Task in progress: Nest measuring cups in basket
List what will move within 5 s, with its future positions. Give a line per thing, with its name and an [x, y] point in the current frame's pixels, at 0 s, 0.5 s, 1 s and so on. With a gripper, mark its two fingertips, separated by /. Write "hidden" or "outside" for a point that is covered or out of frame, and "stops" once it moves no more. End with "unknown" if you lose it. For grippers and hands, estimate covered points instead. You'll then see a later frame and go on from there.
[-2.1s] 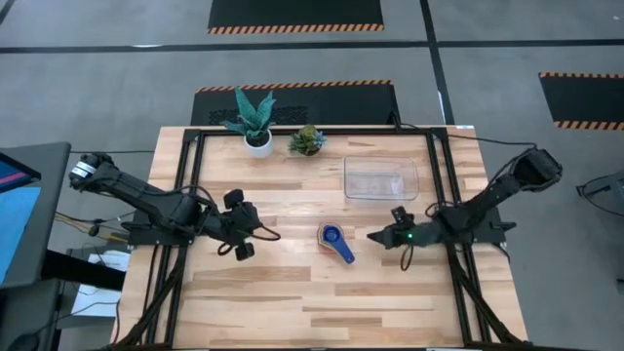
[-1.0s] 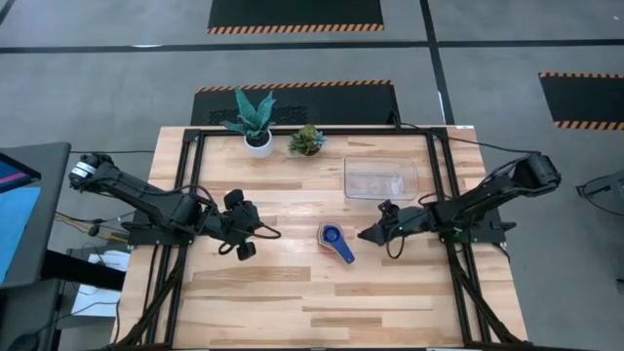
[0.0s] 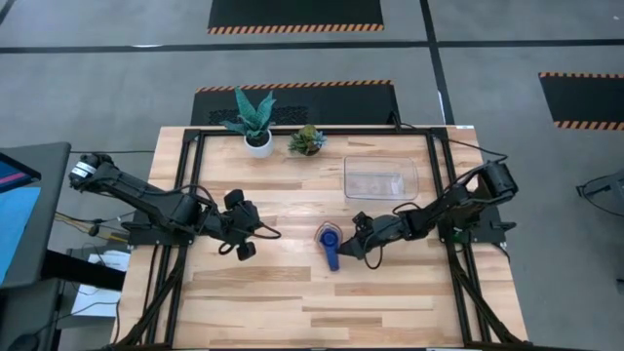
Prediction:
robot's left gripper: [264, 225]/[264, 225] [264, 225]/[264, 225] [264, 225]/[264, 225] [264, 225]/[264, 225] [274, 236]/[274, 236] [302, 256]/[302, 257] [315, 252]/[319, 258] [322, 249]/[327, 253] [320, 248]/[326, 251] [321, 247]/[327, 251] [330, 252]/[335, 254]
robot's right gripper: [335, 251]/[339, 246] [335, 251]/[339, 246] [334, 249]/[340, 247] [338, 253]/[344, 252] [342, 250]/[348, 249] [346, 258]/[352, 256] [348, 254]/[354, 252] [348, 252]/[353, 249] [357, 242]/[357, 237] [364, 237]/[361, 231] [364, 239]/[362, 232]

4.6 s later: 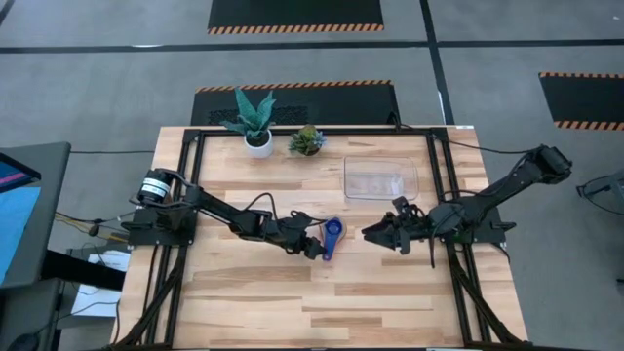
stack of colorful measuring cups: [332, 235] [333, 234] [333, 233] [332, 231] [341, 229] [363, 201] [365, 176] [378, 168] [387, 170] [387, 173] [385, 175]
robot's left gripper: [321, 247]/[327, 251] [332, 252]/[337, 254] [331, 250]/[336, 253] [334, 249]/[335, 250] [342, 250]/[343, 250] [362, 226]/[362, 227] [361, 189]/[361, 190] [366, 189]/[367, 189] [388, 184]/[389, 184] [384, 188]/[385, 188] [382, 188]/[383, 188]
robot's right gripper: [364, 237]/[361, 231] [365, 240]/[362, 234] [366, 242]/[363, 236] [366, 242]/[363, 236] [372, 236]/[366, 230] [386, 232]/[376, 225] [410, 233]/[394, 223] [410, 230]/[395, 221] [409, 229]/[394, 220] [409, 229]/[394, 220] [414, 236]/[397, 227]

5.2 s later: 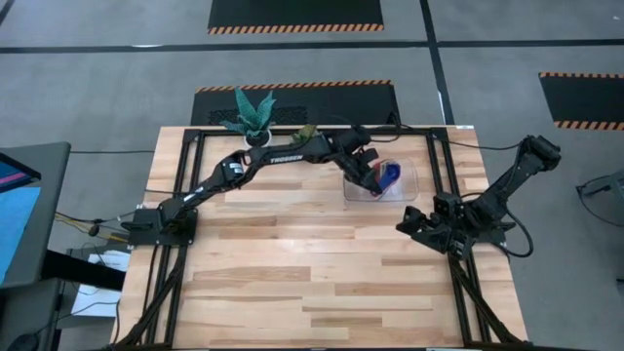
stack of colorful measuring cups: [384, 176] [380, 180] [379, 190] [379, 200] [380, 207] [380, 208] [379, 203] stops
clear plastic basket: [379, 180] [375, 183] [375, 191] [375, 198] [374, 202] [374, 201] [373, 195] stops
robot's left gripper: [379, 192]/[381, 193] [376, 197]/[377, 198] [375, 208]/[377, 209] [370, 216]/[373, 217] [370, 220]/[374, 223] [369, 218]/[375, 221] [371, 204]/[377, 207] [366, 189]/[371, 196] [344, 186]/[346, 199] [335, 152]/[336, 164] [336, 141]/[338, 152]
robot's right gripper: [414, 236]/[397, 227] [414, 236]/[397, 227] [414, 236]/[397, 227] [414, 236]/[397, 227] [414, 236]/[397, 227] [414, 236]/[397, 227] [413, 238]/[397, 228] [411, 242]/[395, 233] [412, 231]/[400, 216] [394, 185]/[399, 171] [391, 185]/[394, 171]

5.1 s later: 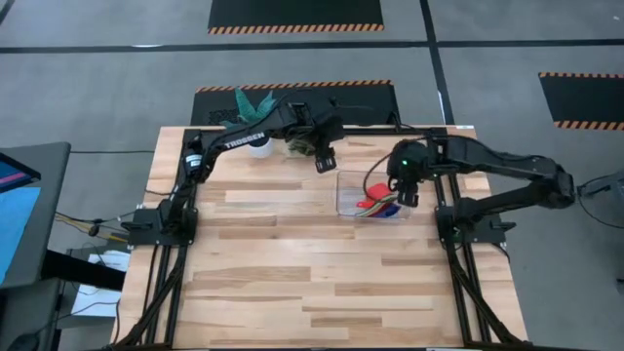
robot's left gripper: [331, 143]/[334, 153] [298, 140]/[302, 152] [280, 156]/[286, 167] [330, 173]/[333, 184] [333, 176]/[336, 188] [336, 178]/[339, 189] [341, 182]/[342, 194] [364, 188]/[364, 199] [365, 191]/[365, 202] [364, 195]/[365, 206] [363, 200]/[364, 210]
robot's right gripper: [392, 186]/[395, 173] [395, 195]/[395, 183] [387, 193]/[388, 181] [387, 200]/[385, 188] [385, 203]/[383, 191] [382, 202]/[380, 190] [380, 202]/[378, 190] [380, 202]/[379, 190] [380, 202]/[379, 189] stops

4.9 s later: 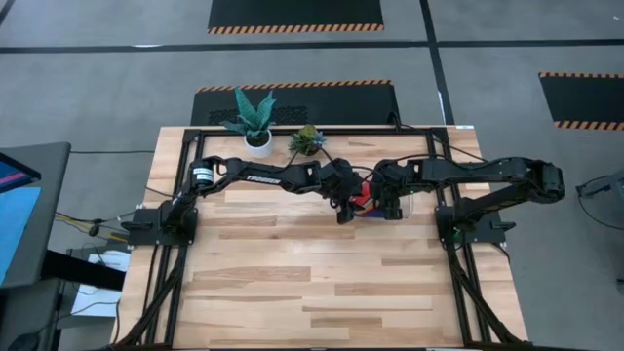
robot's left gripper: [364, 200]/[364, 210] [363, 200]/[364, 210] [363, 201]/[364, 211] [365, 191]/[367, 202] [356, 178]/[358, 189] [353, 185]/[353, 189] [353, 182]/[353, 182] [355, 185]/[355, 185] [360, 179]/[360, 179] [360, 179]/[360, 179] [362, 174]/[362, 174]
robot's right gripper: [379, 198]/[378, 188] [378, 195]/[377, 188] [378, 191]/[378, 186] [381, 198]/[381, 194] [383, 198]/[384, 195] [382, 199]/[383, 196] [380, 199]/[380, 197] [380, 200]/[380, 197] [380, 194]/[380, 193] [382, 197]/[382, 197] [380, 201]/[381, 201]

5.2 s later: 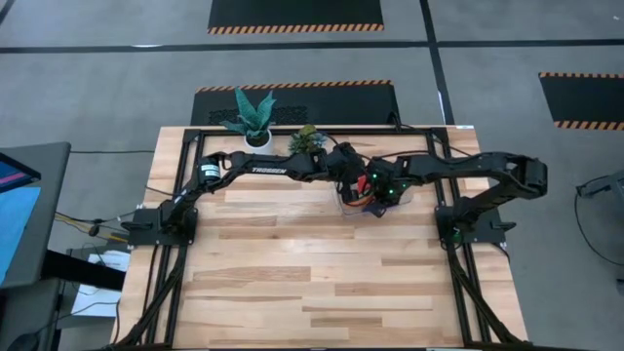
robot's left gripper: [362, 174]/[362, 174] [360, 180]/[360, 180] [361, 186]/[361, 186] [363, 194]/[363, 194] [357, 185]/[357, 185] [357, 180]/[357, 180] [356, 176]/[356, 176] [358, 183]/[358, 183] [360, 179]/[360, 179] [357, 166]/[357, 166] [342, 173]/[342, 173]
robot's right gripper: [376, 203]/[376, 203] [376, 201]/[376, 201] [377, 194]/[377, 194] [375, 191]/[376, 191] [373, 190]/[374, 190] [373, 188]/[373, 188] [370, 187]/[370, 187] [369, 186]/[370, 186] [365, 179]/[365, 179] [368, 172]/[368, 172] [389, 174]/[391, 173]

